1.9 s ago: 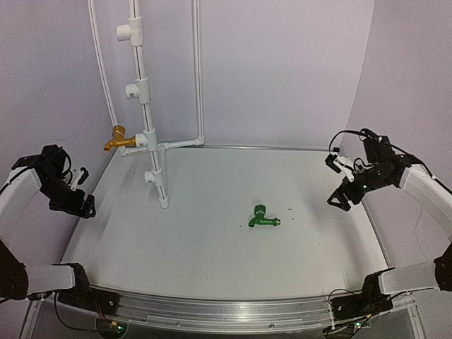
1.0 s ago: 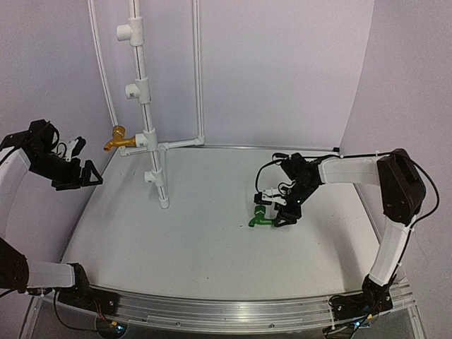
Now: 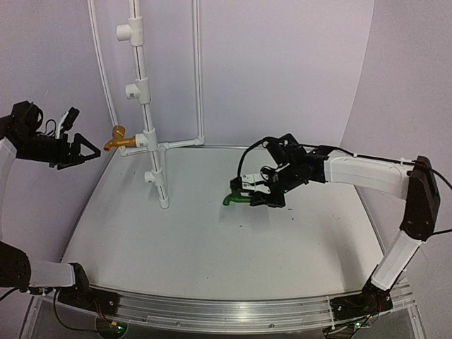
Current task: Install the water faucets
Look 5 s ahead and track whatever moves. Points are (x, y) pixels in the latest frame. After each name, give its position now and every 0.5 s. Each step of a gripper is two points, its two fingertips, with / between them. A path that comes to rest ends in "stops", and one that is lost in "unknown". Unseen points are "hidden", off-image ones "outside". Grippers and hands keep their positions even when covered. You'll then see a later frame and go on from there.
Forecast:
green faucet: (239, 196) (174, 153) (157, 145) (131, 161) (131, 162) (130, 151) (128, 149) (125, 145) (98, 116) (83, 98) (79, 91)
robot's left gripper: (85, 158)/(100, 152) (94, 127)/(91, 126) (107, 125)/(100, 124) (125, 123)/(117, 126) (126, 146)/(119, 153) (135, 150)/(130, 152) (136, 150)/(132, 151) (132, 151)/(130, 151) (109, 123)/(107, 122) (90, 97)/(89, 93) (86, 92)/(85, 88)
robot's right gripper: (247, 209)/(246, 204) (180, 175)/(179, 166) (164, 170)/(163, 162) (143, 186)/(142, 177) (141, 188)/(140, 179) (138, 175)/(138, 166) (135, 174)/(134, 165) (139, 182)/(139, 157) (181, 125)/(196, 101) (143, 127)/(157, 112) (133, 128)/(145, 119)

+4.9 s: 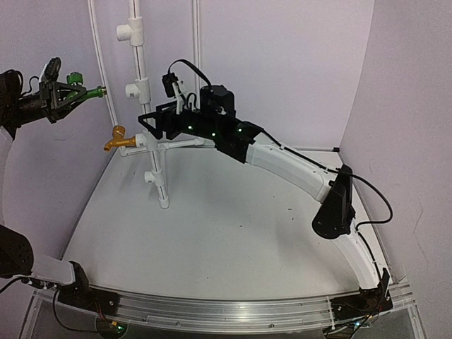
green faucet: (80, 91) (77, 90) (77, 92) (80, 95) (81, 98) (82, 100) (84, 102) (84, 102) (99, 96) (116, 94) (130, 96)
white pipe frame: (150, 112) (150, 111) (157, 111) (167, 110) (166, 113) (166, 116) (180, 115) (186, 114) (193, 116) stops
orange faucet: (119, 139) (119, 138) (126, 137) (135, 137) (135, 142) (138, 151) (154, 153) (160, 149) (165, 154) (166, 156) (162, 156)
robot's left gripper: (86, 92)/(85, 88) (83, 91)/(82, 87) (83, 90)/(82, 88) (86, 96)/(86, 94) (87, 99)/(87, 97) (88, 100)/(87, 98) (90, 102)/(89, 100) (91, 102)/(90, 100) (104, 99)/(104, 99) (125, 89)/(124, 90) (139, 102)/(138, 103)
robot's right gripper: (134, 129)/(147, 118) (132, 129)/(140, 123) (143, 124)/(145, 122) (158, 125)/(161, 123) (160, 127)/(162, 124) (156, 139)/(158, 135) (179, 132)/(182, 128) (186, 131)/(189, 127) (193, 134)/(200, 124) (191, 116)/(200, 100) (179, 120)/(183, 111)

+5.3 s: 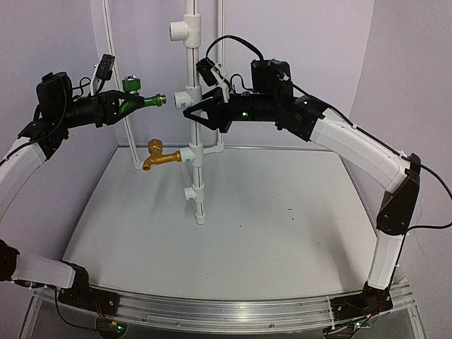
green faucet: (138, 99) (144, 101) (147, 103) stops
robot's left gripper: (144, 98)/(144, 99) (152, 101)/(151, 102) (155, 102)/(154, 104) (153, 98)/(152, 99) (152, 97)/(151, 99) (154, 99)/(153, 100) (155, 100)/(154, 102) (153, 97)/(152, 100) (153, 98)/(152, 100) (155, 98)/(154, 101) (155, 100)/(154, 105)

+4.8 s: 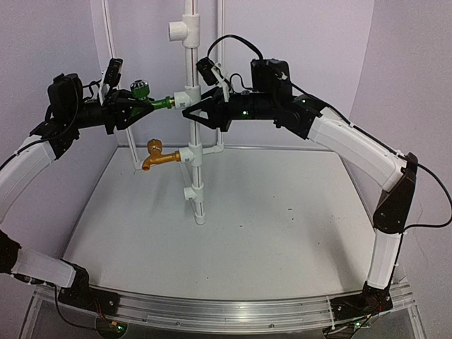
green faucet: (147, 102) (149, 99) (154, 98) (157, 98) (157, 98) (159, 97) (161, 97) (163, 102) (164, 106) stops
white pipe frame: (189, 117) (190, 117) (193, 116) (194, 115) (195, 115) (196, 115) stops
orange faucet: (158, 155) (159, 156) (163, 155) (165, 154) (166, 153) (167, 153) stops
robot's left gripper: (155, 101)/(154, 105) (157, 97)/(155, 101) (163, 94)/(162, 100) (165, 96)/(165, 102) (166, 96)/(166, 101) (168, 97)/(168, 100) (170, 97)/(170, 102) (170, 97)/(171, 107) (170, 99)/(171, 108) (170, 96)/(171, 105) (165, 90)/(164, 121)
robot's right gripper: (179, 121)/(182, 114) (180, 121)/(183, 114) (185, 119)/(187, 112) (188, 118)/(190, 111) (188, 118)/(190, 111) (189, 117)/(192, 110) (191, 118)/(194, 111) stops

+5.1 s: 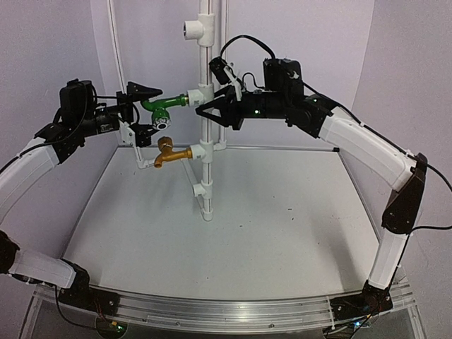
robot's left gripper: (162, 91)/(161, 125) (131, 101)/(134, 139) (135, 102)/(134, 106) (139, 112)/(131, 94) (164, 117)/(159, 103) (164, 108)/(162, 105) (161, 105)/(160, 107) (156, 104)/(156, 112) (154, 91)/(156, 112) (151, 93)/(154, 127) (153, 88)/(161, 114)

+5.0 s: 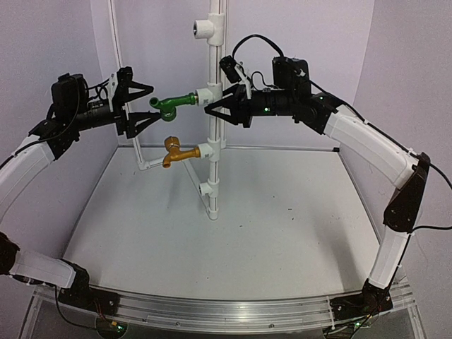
robot's left gripper: (153, 88)/(161, 113) (160, 97)/(167, 123) (162, 92)/(170, 113) (160, 81)/(170, 98) (158, 65)/(168, 84) (161, 64)/(168, 87) (161, 56)/(167, 84) (172, 67)/(172, 99) (174, 76)/(177, 112) (175, 89)/(182, 122) (166, 83)/(177, 111)

